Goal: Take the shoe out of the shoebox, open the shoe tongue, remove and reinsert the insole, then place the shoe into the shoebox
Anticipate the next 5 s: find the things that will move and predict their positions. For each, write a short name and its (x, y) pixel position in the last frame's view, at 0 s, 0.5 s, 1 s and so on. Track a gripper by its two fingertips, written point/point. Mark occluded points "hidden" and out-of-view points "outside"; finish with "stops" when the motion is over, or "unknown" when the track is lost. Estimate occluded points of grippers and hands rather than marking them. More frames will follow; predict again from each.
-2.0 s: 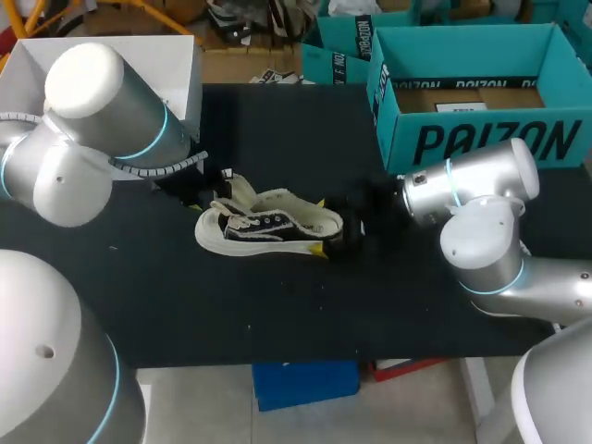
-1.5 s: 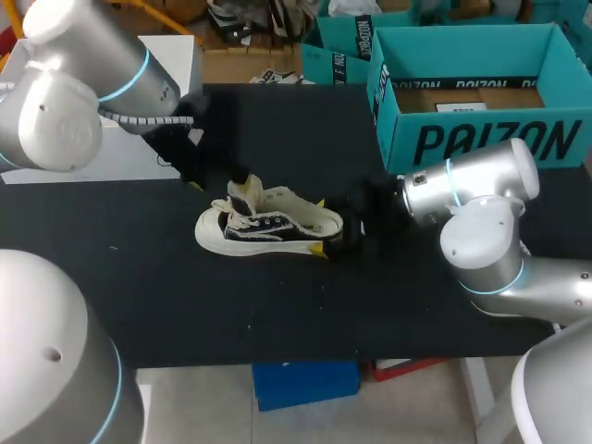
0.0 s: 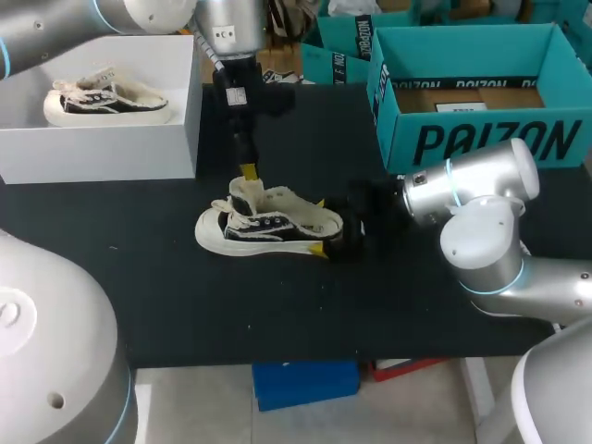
robot's left gripper: (254, 180)/(254, 180) (267, 180)/(267, 180) (267, 190)/(267, 190) (269, 188)/(269, 188) (275, 198)/(275, 198) (278, 214)/(278, 214) (279, 234)/(279, 234) (282, 243)/(282, 243) (284, 247)/(284, 247) (284, 243)/(282, 249) (281, 240)/(280, 249)

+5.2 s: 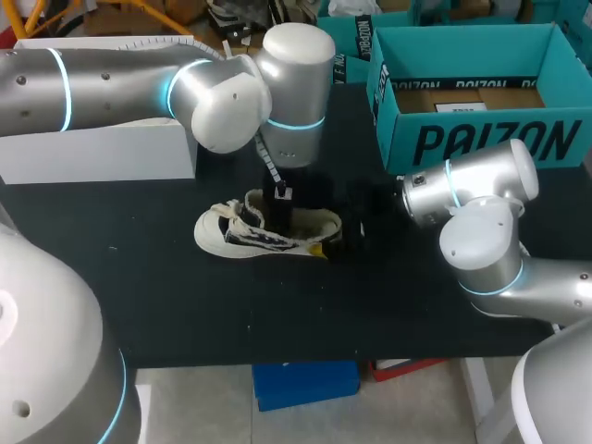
robot's left gripper: (278, 238)/(277, 248) (269, 236)/(267, 248) (265, 228)/(264, 241) (264, 241)/(264, 241) (268, 252)/(268, 252) (267, 248)/(267, 249) (268, 244)/(268, 244) (267, 240)/(267, 240) (268, 240)/(268, 240) (269, 239)/(269, 239) (270, 234)/(270, 234)

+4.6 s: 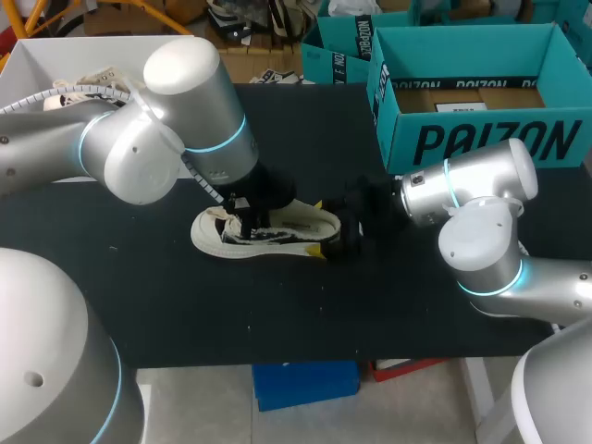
blue-backed insole: (268, 229) (269, 229) (269, 229) (271, 226) (274, 226) (276, 227) (276, 228) (276, 229) (277, 229) (279, 228) (289, 223)
robot's left gripper: (269, 238)/(269, 239) (269, 233)/(269, 234) (269, 231)/(269, 231) (268, 227)/(268, 227) (277, 227)/(276, 234) (298, 224)/(295, 241) (304, 226)/(300, 242) (310, 229)/(307, 244) (314, 235)/(313, 237) stops

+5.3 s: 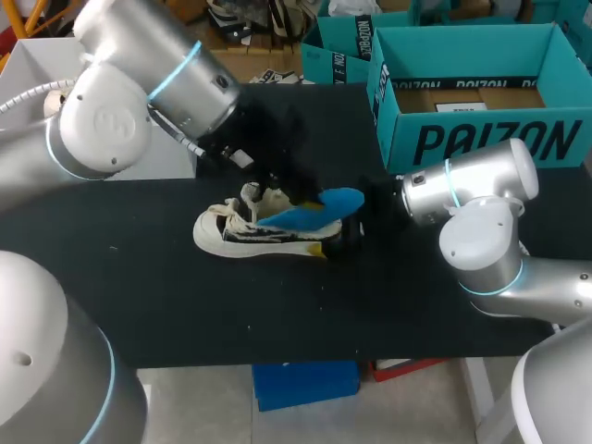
blue-backed insole: (299, 214) (316, 186) (314, 170) (315, 161) (318, 125) (303, 133) (281, 147) stops
robot's left gripper: (323, 205)/(323, 207) (321, 161)/(320, 163) (311, 147)/(309, 149) (312, 141)/(310, 143) (303, 73)/(302, 74) (282, 88)/(281, 89) (259, 102)/(258, 103) stops
robot's right gripper: (306, 249)/(308, 219) (306, 249)/(308, 219) (306, 249)/(308, 219) (306, 249)/(308, 219) (306, 249)/(308, 219) (306, 249)/(308, 219) (306, 249)/(308, 219) (307, 249)/(310, 219) (323, 242)/(323, 208) (322, 214)/(321, 182) (313, 213)/(314, 179)

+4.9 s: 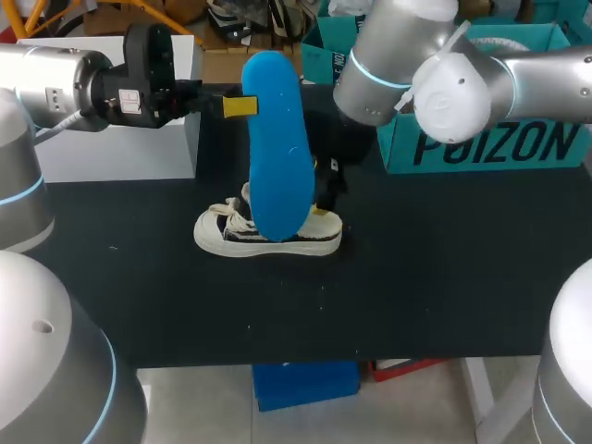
robot's right gripper: (315, 213)/(316, 179) (307, 212)/(307, 178) (303, 212)/(304, 178) (303, 213)/(303, 176) (315, 220)/(318, 182) (322, 229)/(326, 191) (326, 239)/(329, 202) (329, 245)/(333, 210) (328, 248)/(332, 212) (326, 242)/(328, 204) (319, 221)/(319, 186)

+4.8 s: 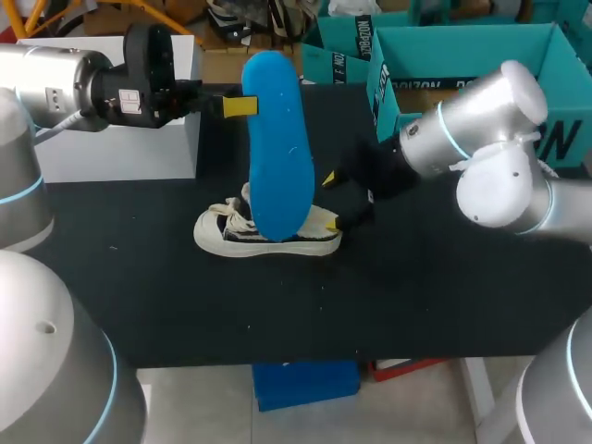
black and cream canvas sneaker: (267, 227) (267, 227) (267, 227) (267, 227) (267, 227) (270, 219) (287, 190) (294, 178) (289, 185) (284, 192) (284, 202)
robot's right gripper: (324, 228)/(324, 191) (305, 215)/(305, 182) (283, 222)/(283, 190) (282, 224)/(283, 199) (283, 214)/(283, 211) (283, 212)/(283, 212) (306, 171)/(306, 171) (317, 159)/(318, 159) (311, 168)/(312, 168) (299, 189)/(300, 189) (297, 202)/(298, 202)

